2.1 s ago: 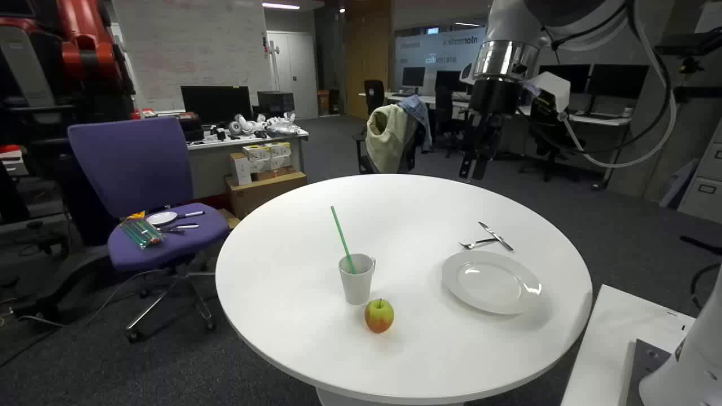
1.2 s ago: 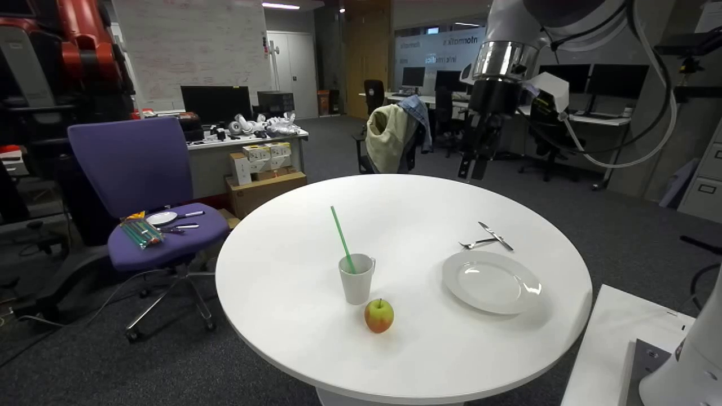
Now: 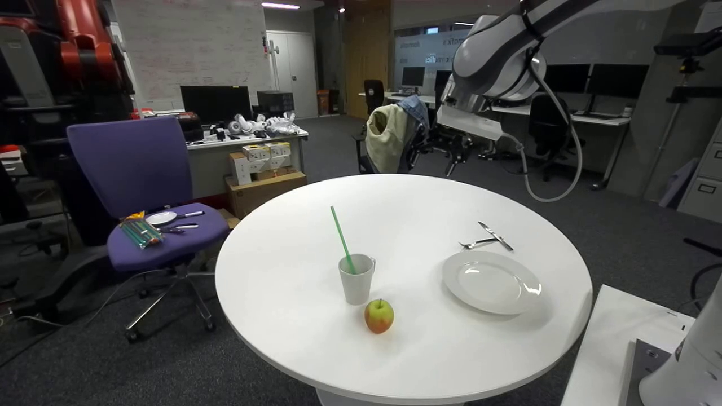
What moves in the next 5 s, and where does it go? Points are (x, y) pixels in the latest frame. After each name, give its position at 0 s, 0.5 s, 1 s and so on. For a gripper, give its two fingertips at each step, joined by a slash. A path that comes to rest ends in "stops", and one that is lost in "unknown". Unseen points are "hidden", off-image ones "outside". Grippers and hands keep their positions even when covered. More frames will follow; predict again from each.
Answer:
gripper: (445, 174)/(414, 165) (449, 178)/(418, 172) (465, 187)/(438, 193) (473, 198)/(452, 206) (474, 199)/(453, 208) (480, 204)/(472, 220) (485, 200)/(490, 213) (480, 187)/(479, 198) (479, 187)/(477, 198) (482, 194)/(487, 207) (483, 208)/(498, 223)

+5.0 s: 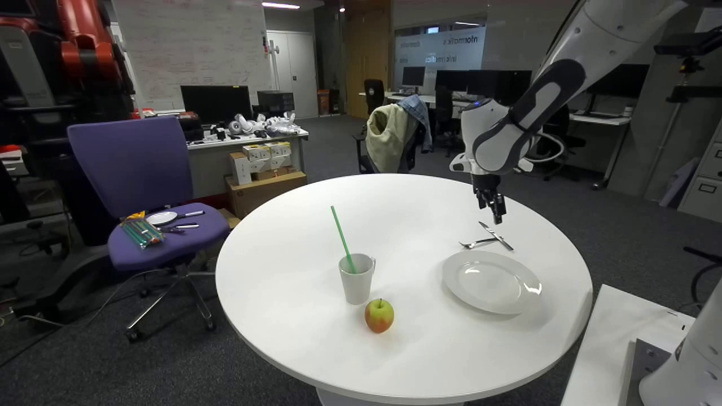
gripper: (483, 208)/(498, 223) (477, 220)/(495, 232) (476, 221)/(493, 233) (473, 218)/(488, 230) (475, 226)/(491, 235) (473, 229)/(490, 237) (468, 234)/(485, 243) (470, 236)/(480, 242) (469, 233)/(476, 238) stops

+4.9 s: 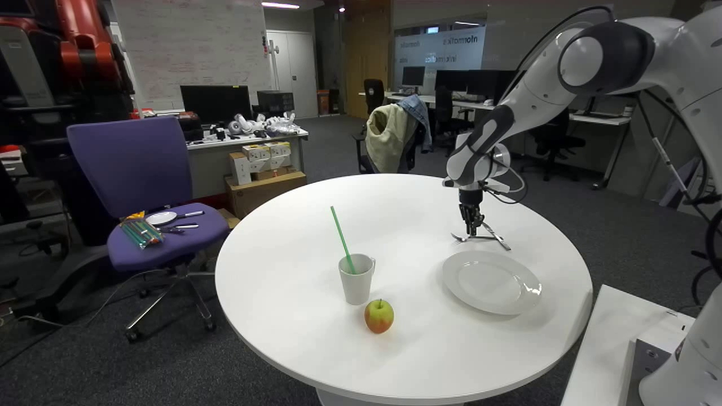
metal fork: (474, 238) (474, 238) (474, 238) (474, 238) (473, 238) (469, 234) (458, 227) (447, 219) (450, 216) (474, 219) (471, 232)
metal table knife: (495, 236) (495, 236) (495, 236) (495, 236) (495, 236) (494, 236) (489, 237) (484, 238) stops
gripper: (470, 233)/(474, 236) (467, 226)/(474, 235) (468, 223)/(473, 236) (466, 223)/(471, 237) (471, 232)/(476, 244) (474, 235)/(475, 239) (465, 234)/(465, 236) (441, 213)/(440, 214) (445, 221)/(444, 222) (486, 220)/(485, 221) (467, 232)/(465, 233)

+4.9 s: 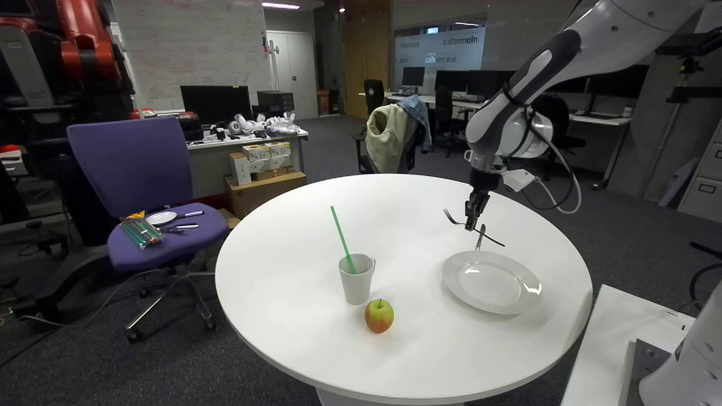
metal fork: (473, 229) (461, 250) (476, 258) (480, 265) (482, 275) (483, 281) stops
gripper: (471, 229)/(469, 230) (459, 249)/(457, 250) (474, 256)/(472, 258) (478, 263)/(476, 265) (479, 273)/(477, 275) (480, 279)/(477, 281) (480, 281)/(476, 284) (478, 257)/(465, 269) (491, 224)/(475, 235) (487, 191)/(464, 188) (483, 192)/(460, 188)

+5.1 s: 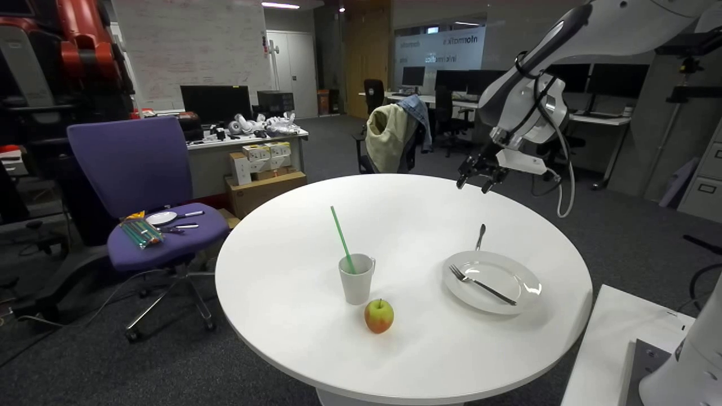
gripper: (483, 192)/(460, 188) (484, 187)/(459, 181) (486, 202)/(460, 194) (490, 216)/(464, 212) (489, 214)/(462, 211) (489, 215)/(462, 212) (489, 215)/(462, 212) (486, 223)/(459, 220) (483, 232)/(457, 230) (483, 237)/(457, 235) (485, 238)/(459, 235)

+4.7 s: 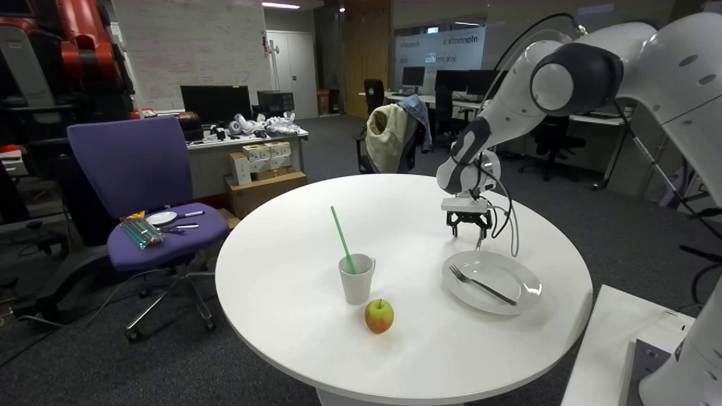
gripper: (483, 238)/(458, 236) (484, 238)/(459, 235) (479, 239)/(454, 234) (478, 240)/(454, 235) (483, 248)/(458, 244) (492, 245)/(467, 241) (495, 242)/(469, 238) (496, 241)/(470, 243) (492, 246)/(473, 248) (481, 247)/(477, 247) (484, 247)/(479, 247)

